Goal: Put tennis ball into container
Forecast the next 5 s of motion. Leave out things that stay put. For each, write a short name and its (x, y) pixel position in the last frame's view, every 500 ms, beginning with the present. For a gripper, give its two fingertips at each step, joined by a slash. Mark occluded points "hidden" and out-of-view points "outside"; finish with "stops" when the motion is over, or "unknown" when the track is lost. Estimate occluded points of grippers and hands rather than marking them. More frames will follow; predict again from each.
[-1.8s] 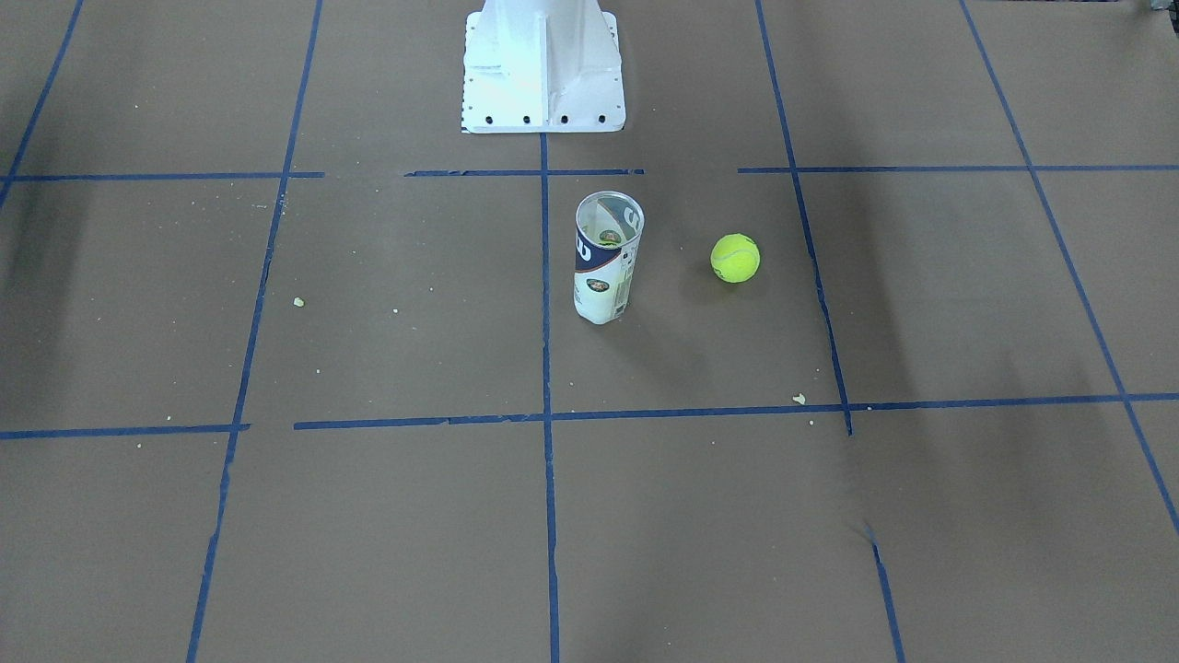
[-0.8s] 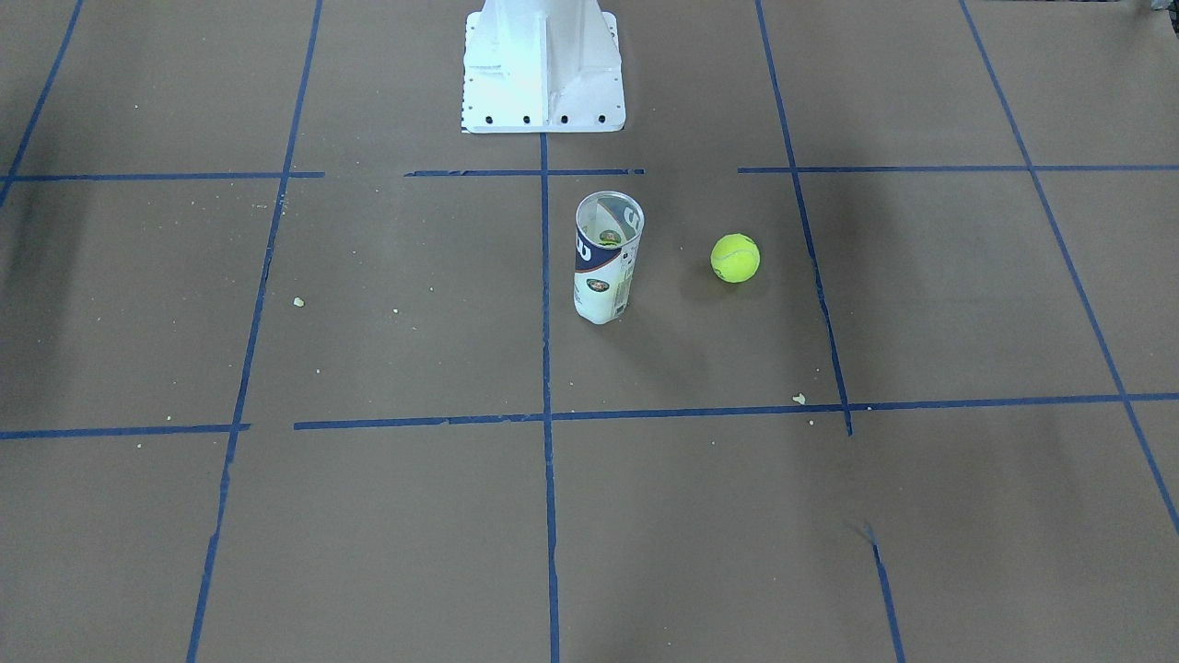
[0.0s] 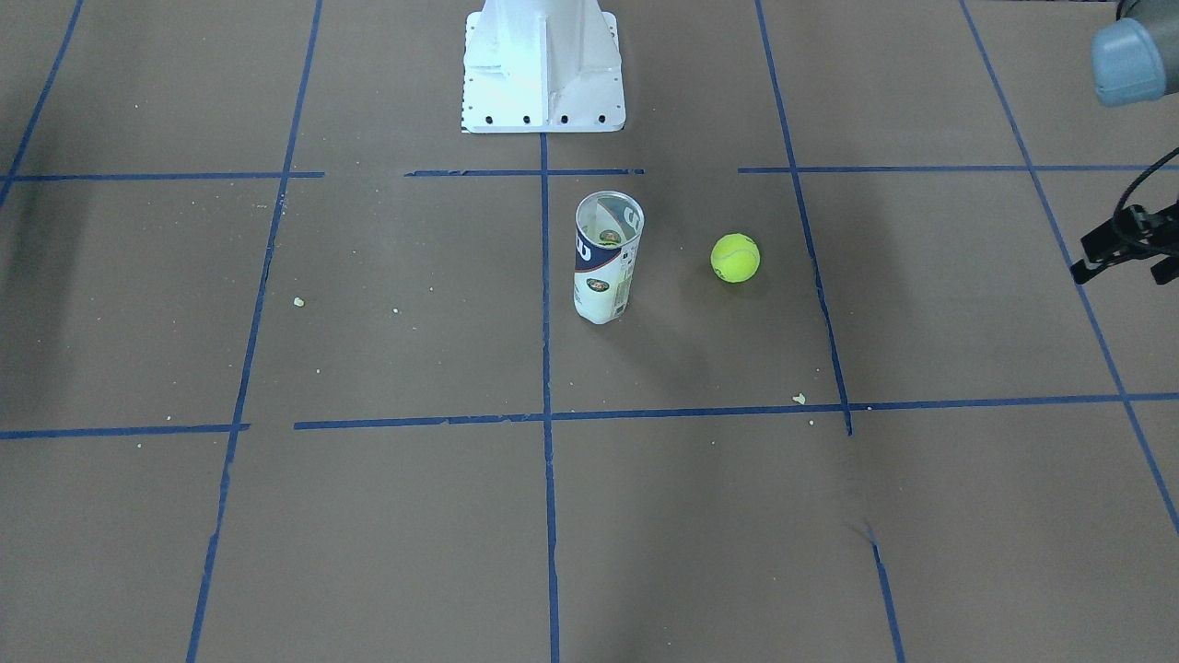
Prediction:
yellow tennis ball: (735, 258) (735, 258) (735, 258) (735, 258) (735, 258) (735, 258) (735, 258) (731, 256) (723, 234) (714, 211) (698, 194)
black robot gripper: (1078, 280)/(1159, 282) (960, 272)/(1039, 275) (842, 264)/(919, 268) (726, 256)/(801, 262) (717, 263)/(784, 268) (709, 268)/(768, 274) (708, 265)/(763, 272) (711, 258)/(759, 264) (701, 234)/(752, 238) (690, 210)/(746, 211) (672, 193)/(730, 193)

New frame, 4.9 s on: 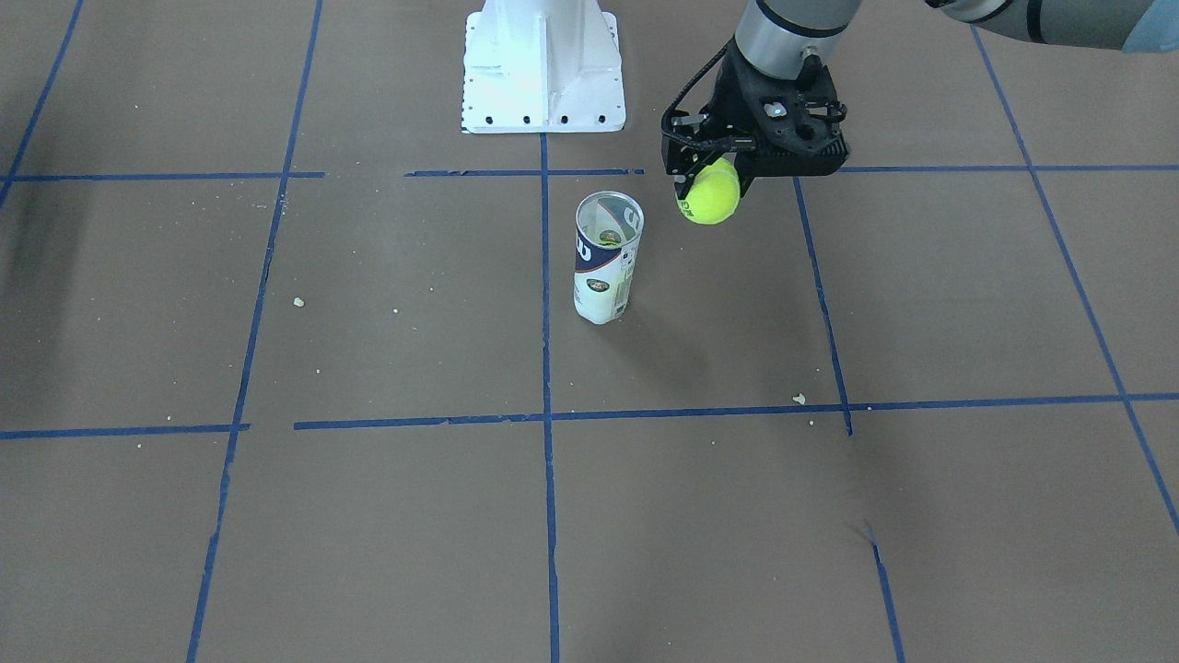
yellow tennis ball: (707, 193) (669, 197) (633, 202) (624, 213) (615, 224) stops
black robot gripper: (682, 192)/(741, 192) (642, 195)/(700, 196) (606, 198)/(664, 200) (602, 194)/(668, 198) (598, 190)/(673, 195) (653, 210)/(736, 216) (839, 266)/(927, 274) (1040, 295)/(1124, 305) outside outside outside

